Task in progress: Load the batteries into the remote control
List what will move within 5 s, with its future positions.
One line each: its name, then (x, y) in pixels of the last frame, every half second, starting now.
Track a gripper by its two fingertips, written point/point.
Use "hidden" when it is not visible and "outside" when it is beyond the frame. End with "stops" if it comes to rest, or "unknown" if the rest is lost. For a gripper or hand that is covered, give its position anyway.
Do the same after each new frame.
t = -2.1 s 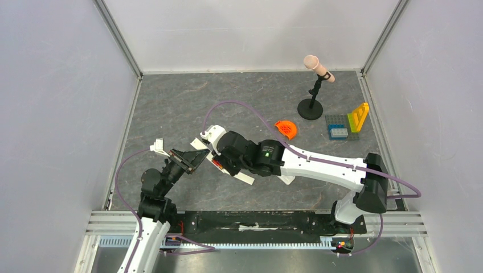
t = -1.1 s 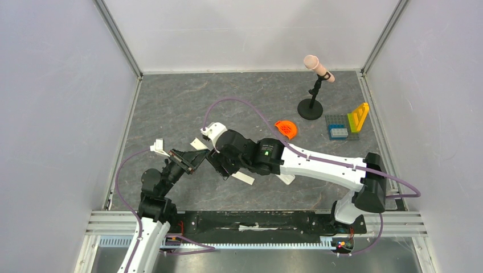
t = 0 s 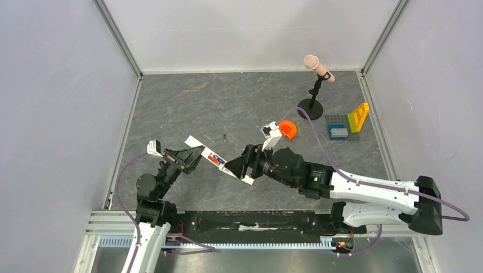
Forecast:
robot's right gripper: (226, 164)/(240, 160) (226, 157)/(238, 154) (224, 158)/(236, 155) (217, 165)/(229, 162) (215, 170)/(227, 167) (217, 161)/(228, 163) (220, 157)/(227, 160) (219, 158)/(225, 160) (218, 158)/(222, 160) (219, 157)/(227, 161) (217, 160)/(226, 164)

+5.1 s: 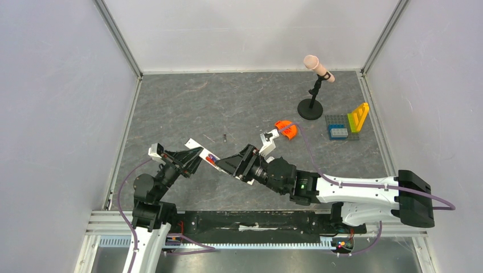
white remote with open battery compartment: (205, 154) (205, 154) (205, 155) (205, 155) (205, 155) (206, 160) (208, 163) (204, 163) (192, 159) (185, 161) (181, 162)
robot's left gripper: (204, 149)/(202, 147) (204, 150)/(202, 148) (204, 150)/(202, 148) (204, 151)/(203, 148) (203, 150)/(202, 148) (205, 154)/(205, 153) (208, 157)/(208, 156) (205, 157)/(206, 156) (188, 154)/(190, 153) (180, 159)/(182, 157) (177, 159)/(179, 157)
robot's right gripper: (216, 162)/(224, 165) (215, 161)/(223, 164) (217, 162)/(222, 164) (217, 162)/(220, 163) (217, 163)/(219, 164) (219, 163)/(228, 164) (221, 177)/(227, 174) (224, 172)/(235, 167) (243, 183)/(256, 179) (244, 182)/(254, 180) (244, 173)/(254, 173)

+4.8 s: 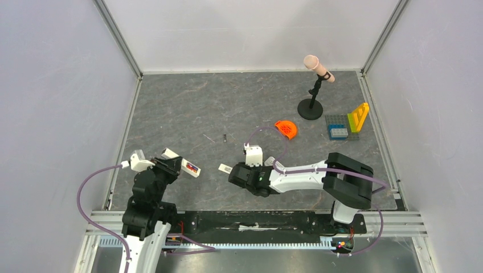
white remote with open battery compartment: (181, 162) (182, 163) (182, 163) (185, 164) (189, 165) (198, 170) (209, 173) (209, 176) (208, 175) (216, 175) (219, 175)
flat white battery cover: (236, 173) (234, 169) (232, 166) (232, 166) (232, 166) (232, 166) (232, 166) (232, 166) (235, 161) stops
robot's left gripper: (177, 159)/(179, 157) (177, 159)/(179, 157) (179, 160)/(181, 158) (180, 160)/(182, 158) (185, 162)/(187, 160) (195, 166)/(196, 164) (206, 170)/(208, 167) (206, 173)/(207, 170) (205, 173)/(206, 170) (212, 170)/(213, 168) (217, 171)/(219, 169)
robot's right gripper: (245, 178)/(255, 177) (242, 166)/(252, 166) (240, 164)/(252, 163) (232, 177)/(250, 171) (234, 180)/(251, 173) (233, 173)/(247, 161) (227, 173)/(234, 156) (231, 171)/(235, 158) (235, 163)/(238, 158) (247, 162)/(250, 158) (253, 162)/(256, 158)

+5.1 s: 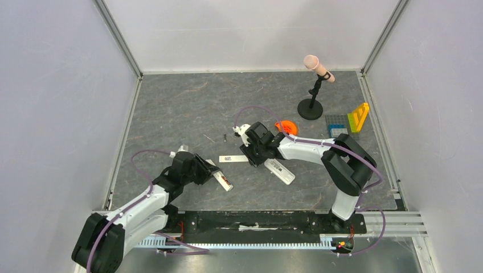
white remote with open battery compartment: (219, 175) (220, 173) (220, 173) (220, 173) hidden hidden (237, 182) (238, 183) hidden (244, 175) (243, 177)
robot's left gripper: (215, 172)/(218, 168) (204, 173)/(211, 165) (181, 149)/(190, 141) (163, 145)/(172, 136) (167, 143)/(177, 135) (172, 141)/(182, 133) stops
robot's right gripper: (251, 163)/(255, 159) (242, 158)/(250, 152) (224, 178)/(231, 169) (224, 179)/(227, 174) (233, 182)/(235, 178) (243, 192)/(245, 183) (241, 196)/(245, 183) (232, 186)/(237, 172) (238, 182)/(240, 177) (244, 176)/(245, 172) (241, 183)/(244, 171)

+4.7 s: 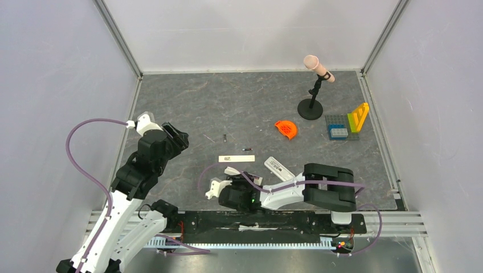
flat white battery cover: (237, 158) (237, 158) (237, 158) (237, 158) (237, 157) (238, 157) (238, 156) (239, 156) (245, 162) (254, 167) (262, 169)
robot's left gripper: (175, 141)/(186, 134) (176, 142)/(187, 135) (200, 159)/(212, 153) (211, 160)/(221, 154) (216, 158)/(223, 153) (221, 158)/(226, 154) (222, 157)/(225, 154) (223, 160)/(225, 156) (234, 163)/(237, 161) (242, 170)/(246, 168) (254, 171)/(257, 169)
robot's right gripper: (243, 178)/(244, 171) (238, 190)/(243, 175) (243, 164)/(260, 154) (246, 163)/(261, 161) (246, 159)/(259, 159) (244, 157)/(256, 157) (246, 152)/(256, 153) (247, 152)/(256, 152) (257, 158)/(267, 158) (265, 161)/(275, 161) (275, 167)/(286, 167)

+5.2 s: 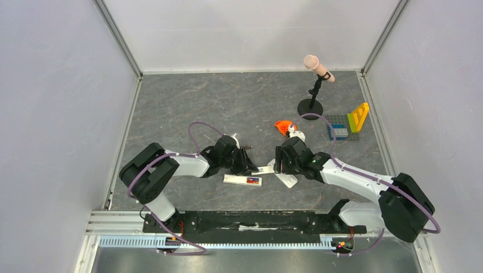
flat white battery cover: (264, 170) (265, 165) (266, 161) (263, 151) (259, 156) (255, 166) (255, 166) (255, 163) (252, 166) (246, 174) (244, 176)
robot's left gripper: (255, 171)/(258, 170) (257, 169)/(261, 167) (261, 163)/(261, 163) (255, 149)/(255, 149) (240, 159)/(240, 159) (237, 165)/(237, 165) (237, 165)/(237, 165) (236, 161)/(237, 163) (202, 164)/(216, 160) (209, 177)/(222, 172) (214, 177)/(224, 171)
robot's right gripper: (274, 168)/(288, 168) (275, 169)/(289, 169) (274, 166)/(291, 167) (268, 157)/(284, 155) (274, 153)/(283, 142) (271, 166)/(273, 155) (269, 165)/(269, 162) (270, 162)/(270, 162) (262, 169)/(262, 169) (254, 173)/(254, 173) (252, 176)/(252, 176)

